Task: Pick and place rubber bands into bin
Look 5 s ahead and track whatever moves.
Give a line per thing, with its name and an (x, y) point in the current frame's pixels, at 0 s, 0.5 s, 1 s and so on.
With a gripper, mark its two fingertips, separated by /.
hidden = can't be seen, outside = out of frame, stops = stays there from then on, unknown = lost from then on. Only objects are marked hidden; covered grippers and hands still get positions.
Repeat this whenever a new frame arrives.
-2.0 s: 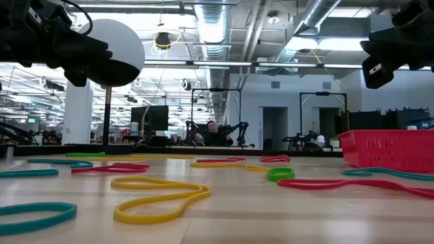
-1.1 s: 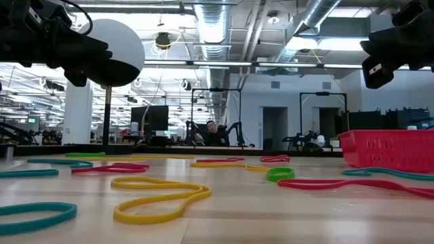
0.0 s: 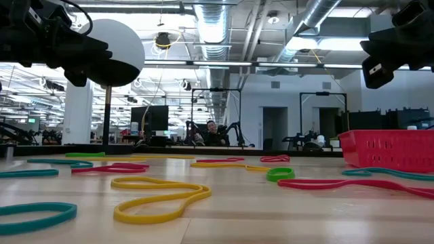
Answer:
robot's left gripper: (111, 56)/(108, 50) (111, 56)/(108, 50) (111, 56)/(108, 50) (111, 56)/(108, 50) (114, 51)/(112, 46) (112, 68)/(113, 66) (110, 75)/(111, 72) (110, 74)/(111, 71) (113, 59)/(113, 55) (123, 66)/(124, 65) (127, 82)/(128, 81)
robot's right gripper: (368, 41)/(361, 47) (368, 41)/(361, 47) (368, 41)/(361, 47) (368, 41)/(361, 47) (368, 41)/(361, 47) (366, 27)/(359, 34) (338, 52)/(338, 55) (335, 63)/(336, 67) (336, 56)/(335, 60) (308, 59)/(309, 61) (267, 109)/(269, 109)

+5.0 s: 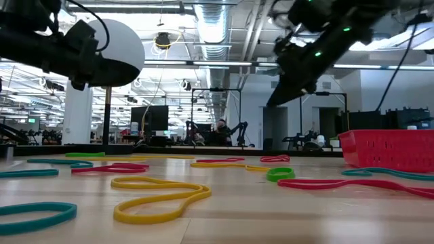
red rubber band: (275, 159) (275, 159) (275, 159) (275, 159) (275, 159) (278, 152) (285, 137) (293, 122) (353, 109) (369, 113) hidden
robot's left gripper: (127, 82)/(128, 81) (123, 94)/(124, 94) (114, 111)/(115, 111) (119, 104)/(120, 103) (128, 84)/(129, 81) (131, 77)/(131, 73) (131, 79)/(132, 76) (128, 82)/(130, 79) stops
robot's right gripper: (267, 109)/(269, 109) (267, 134)/(269, 134) (268, 137)/(270, 137) (273, 139)/(275, 139) (279, 163)/(281, 161) (277, 162)/(279, 161) (278, 162)/(278, 162) (286, 101)/(286, 101) (352, 75)/(352, 75) (372, 98)/(372, 98) (392, 109)/(396, 107)

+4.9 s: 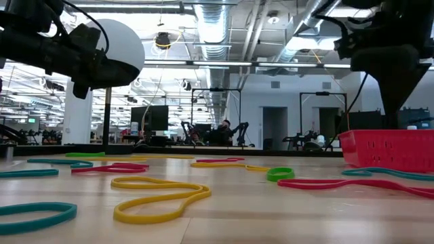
red rubber band: (220, 160) (220, 160) (220, 160) (220, 160) (220, 160) (224, 155) (241, 131) (276, 102) (345, 106) (380, 117) hidden
robot's left gripper: (130, 82)/(131, 79) (130, 81)/(131, 79) (144, 56)/(145, 53) (153, 103)/(155, 102) (159, 100)/(161, 99) stops
robot's right gripper: (391, 113)/(395, 111) (370, 84)/(373, 85) (316, 81)/(321, 80) (251, 94)/(255, 96) (235, 151)/(240, 151) (237, 159)/(241, 159) (243, 156)/(243, 156) (278, 71)/(278, 71) (362, 68)/(362, 68) (373, 104)/(374, 104) (372, 119)/(376, 120)

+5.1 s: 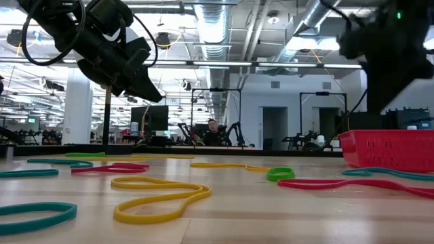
teal rubber band: hidden hidden hidden hidden hidden hidden hidden hidden (339, 85) (368, 107) hidden
robot's right gripper: (370, 108)/(374, 110) (415, 59)/(411, 65) outside outside outside outside outside outside (346, 74)/(346, 74) (365, 90)/(365, 90) (409, 112)/(409, 112)

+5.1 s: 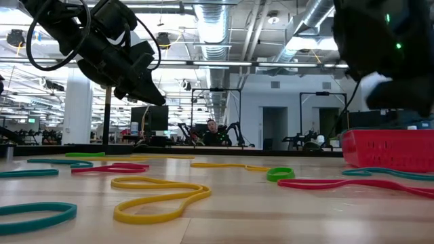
teal rubber band: (392, 174) (392, 174) (392, 174) (392, 174) (392, 174) (392, 174) (392, 174) (392, 174) (392, 174) (387, 157) (373, 114)
robot's right gripper: (431, 116)/(431, 116) (414, 122)/(414, 122) (374, 131)/(375, 129) (374, 133)/(376, 128) (354, 104)/(358, 105) (422, 111)/(432, 114) (419, 148)/(429, 149) (410, 151)/(420, 152) outside (405, 170)/(405, 170) (331, 55)/(331, 55)

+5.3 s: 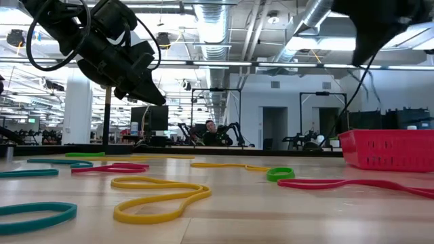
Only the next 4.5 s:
red rubber band: (361, 186) (361, 186) (361, 186) (361, 186) (361, 186) (361, 186) (361, 186) (360, 171) (342, 109) (382, 121)
robot's right gripper: (356, 65)/(356, 65) (383, 114)/(383, 114) (381, 144)/(385, 143) (351, 131)/(356, 129) (331, 105)/(332, 109) (358, 137)/(359, 143) (378, 182)/(379, 184) (354, 171)/(354, 171) (319, 77)/(319, 77) (396, 109)/(396, 109)

